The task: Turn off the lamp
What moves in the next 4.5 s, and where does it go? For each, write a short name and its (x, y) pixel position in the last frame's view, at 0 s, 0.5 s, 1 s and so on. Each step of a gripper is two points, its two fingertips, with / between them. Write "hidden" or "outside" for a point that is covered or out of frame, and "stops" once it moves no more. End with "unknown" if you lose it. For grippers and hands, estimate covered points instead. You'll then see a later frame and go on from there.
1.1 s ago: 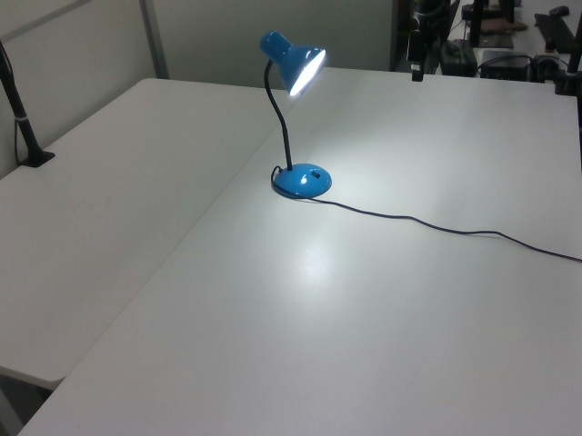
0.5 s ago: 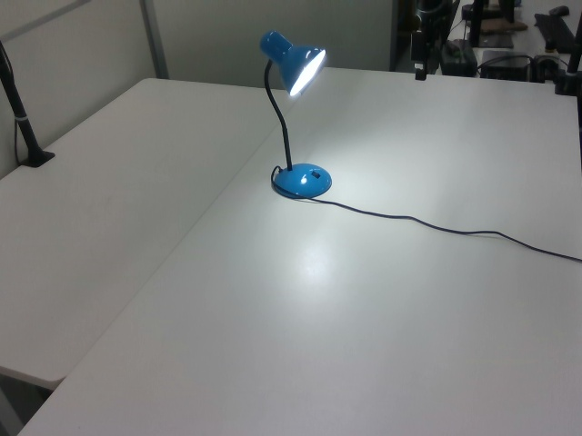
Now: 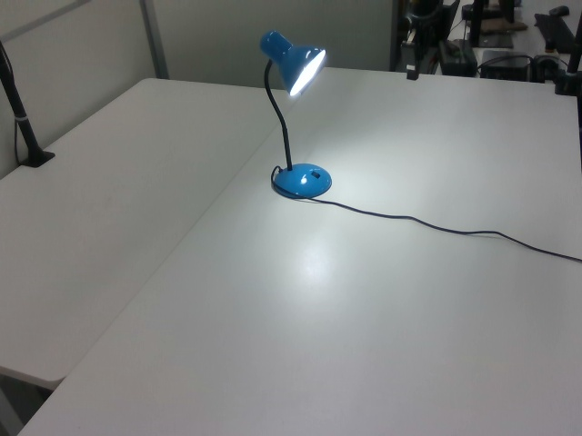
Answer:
robot gripper: (411, 79)/(413, 76) (370, 111)/(373, 108) (336, 144)/(337, 141) (326, 162)/(328, 160) (321, 172)/(323, 169) (320, 177)/(322, 174) (320, 177)/(322, 174) (319, 179)/(321, 176) (346, 156)/(343, 144) (401, 113)/(412, 99)

